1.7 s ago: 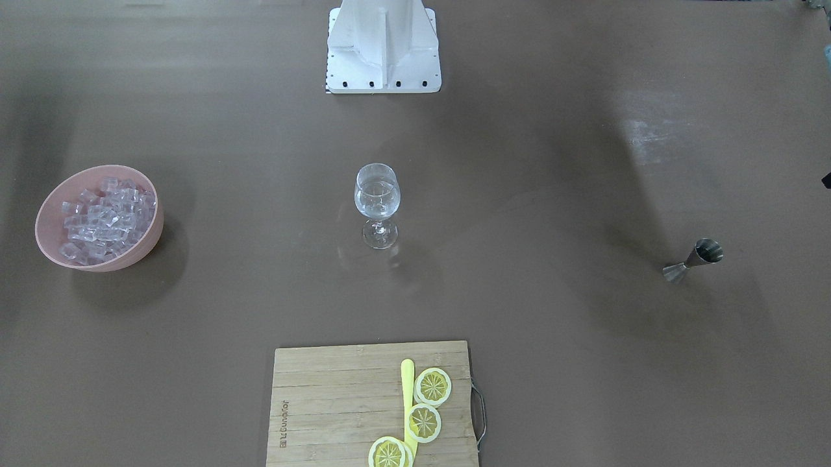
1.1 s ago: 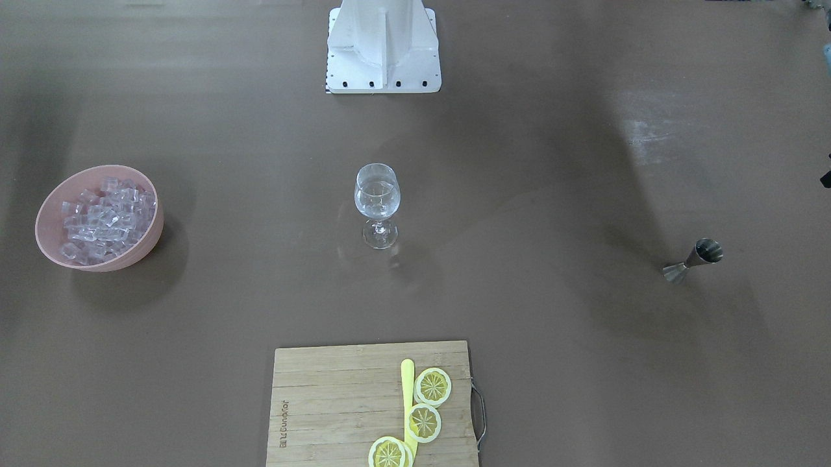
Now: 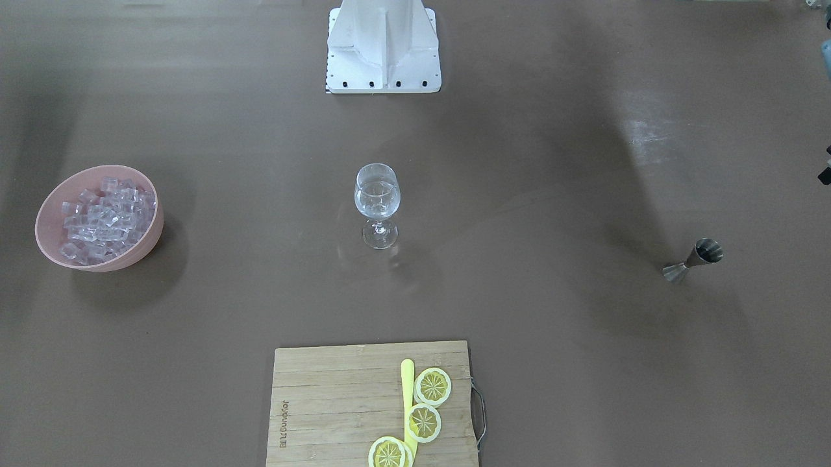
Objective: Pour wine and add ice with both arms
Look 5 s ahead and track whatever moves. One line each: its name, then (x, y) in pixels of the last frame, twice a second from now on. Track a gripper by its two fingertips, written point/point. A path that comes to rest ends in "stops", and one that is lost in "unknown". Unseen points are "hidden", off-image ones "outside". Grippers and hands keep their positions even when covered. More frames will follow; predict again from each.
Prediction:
robot's left gripper: outside/(823, 182) outside/(815, 184) outside/(803, 211) (815, 242)/(763, 220) (803, 250)/(750, 231) (768, 251)/(719, 233) (740, 253)/(693, 234) (730, 261)/(683, 243) (723, 265)/(676, 247) (716, 268)/(670, 250) (713, 271)/(670, 255)

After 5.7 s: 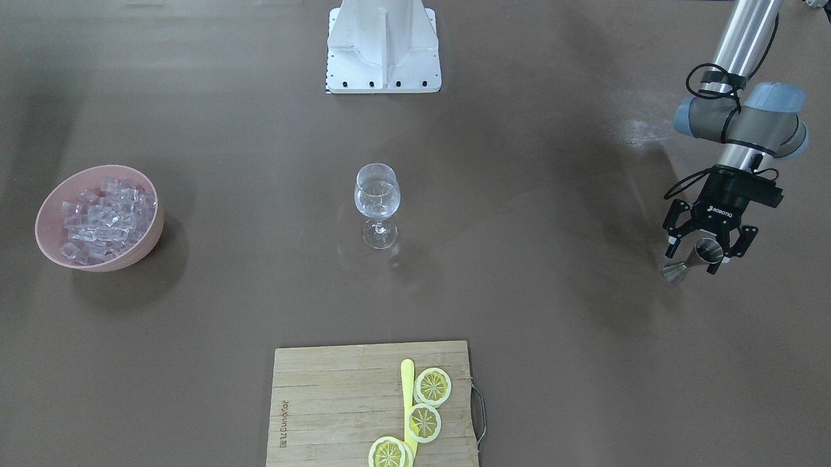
steel jigger: (695, 258) (695, 258) (695, 258) (687, 255) (672, 249) (653, 244) (619, 243) (575, 232) (530, 222) (487, 211) (462, 201)
robot's left gripper: (708, 273)/(669, 258) (707, 273)/(668, 258) (705, 275)/(667, 260) (687, 273)/(674, 268) (668, 266)/(658, 261) (646, 255)/(636, 249) (603, 263)/(593, 255) (562, 269)/(552, 260) (522, 256)/(513, 247) (479, 235)/(471, 226) (437, 218)/(429, 209)

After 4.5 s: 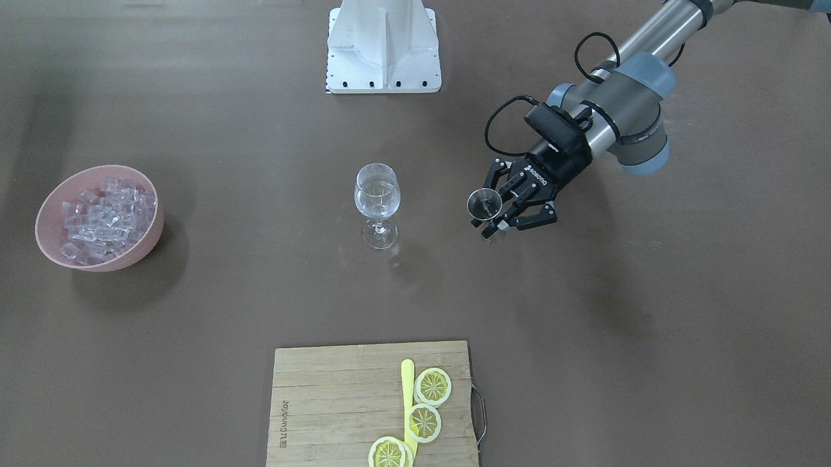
steel jigger: (488, 211) (463, 201) (439, 191) (423, 187) (418, 191) (412, 195) (411, 200) (414, 206) (413, 204) stops
robot's left gripper: (482, 236)/(474, 227) (438, 219)/(431, 210) (429, 211)/(422, 203) (413, 206)/(407, 199) (394, 203)/(391, 198) (399, 211)/(396, 207) (407, 219)/(405, 216) (410, 224)/(409, 222) (408, 223)/(408, 223) (413, 226)/(415, 226) (409, 218)/(412, 220)

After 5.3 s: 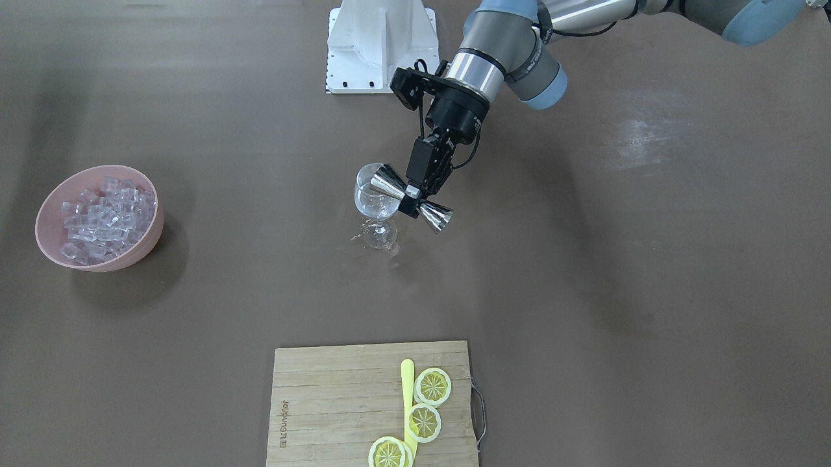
steel jigger: (410, 197) (447, 211) (484, 225) (547, 246) (639, 274) (731, 302) (789, 311) (800, 312) (786, 316) (770, 317) (754, 317)
robot's left gripper: (406, 215)/(410, 217) (405, 208)/(408, 210) (470, 240)/(466, 239) (529, 264)/(516, 259) (630, 310)/(615, 306) (738, 321)/(725, 319) (804, 321)/(793, 320) (799, 323)/(788, 323) (783, 327)/(772, 328) (763, 330)/(752, 331) (756, 329)/(743, 330)
robot's right gripper: outside outside outside outside outside outside (8, 177)/outside (25, 178)/outside stops

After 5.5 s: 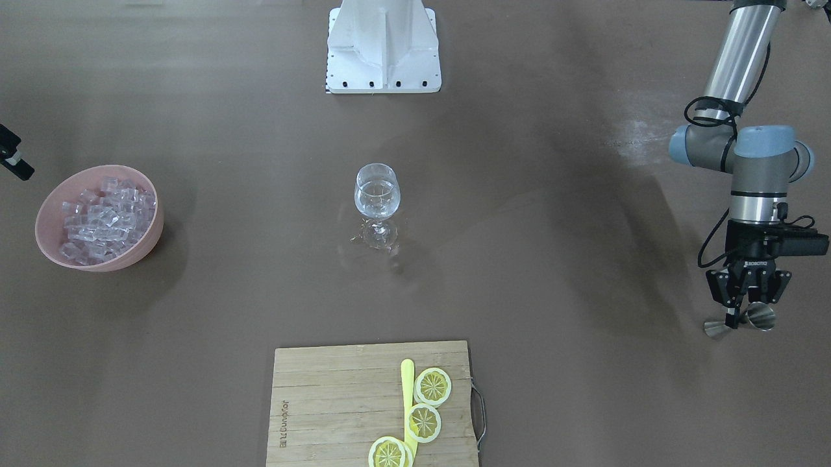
robot's left gripper: (752, 327)/(732, 327) (750, 322)/(718, 322) (759, 296)/(712, 293) (764, 263)/(720, 257) (786, 249)/(745, 241) stops
robot's right gripper: (28, 177)/outside (28, 173)/outside (28, 169)/outside (35, 176)/outside (89, 192)/(41, 197) (113, 207)/(72, 211) (120, 213)/(85, 216) (116, 215)/(97, 217) (110, 215)/(109, 215) (106, 215)/(106, 215) (119, 216)/(97, 217)

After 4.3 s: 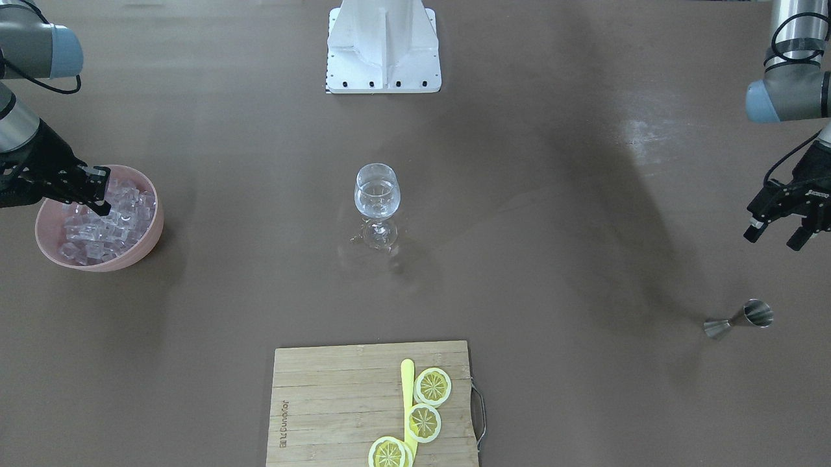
clear ice cube: (110, 211) (110, 211) (110, 211) (110, 211) (161, 201) (216, 189) (271, 181) (326, 178) (372, 178) (374, 186) (375, 193)
robot's left gripper: (791, 248)/(750, 241) (792, 248)/(751, 240) (792, 247)/(751, 240) (793, 247)/(752, 239) (793, 247)/(752, 239) (792, 247)/(752, 239) (798, 245)/(757, 238) (805, 237)/(765, 230) (806, 234)/(766, 227) (809, 233)/(769, 226) outside/(809, 228)
robot's right gripper: (106, 213)/(106, 213) (115, 216)/(102, 217) (128, 213)/(87, 216) (124, 214)/(97, 216) (116, 209)/(104, 210) (175, 189)/(162, 189) (313, 188)/(300, 187) (378, 184)/(365, 183) (382, 182)/(368, 180) (380, 171)/(325, 167) (229, 192)/(168, 195)

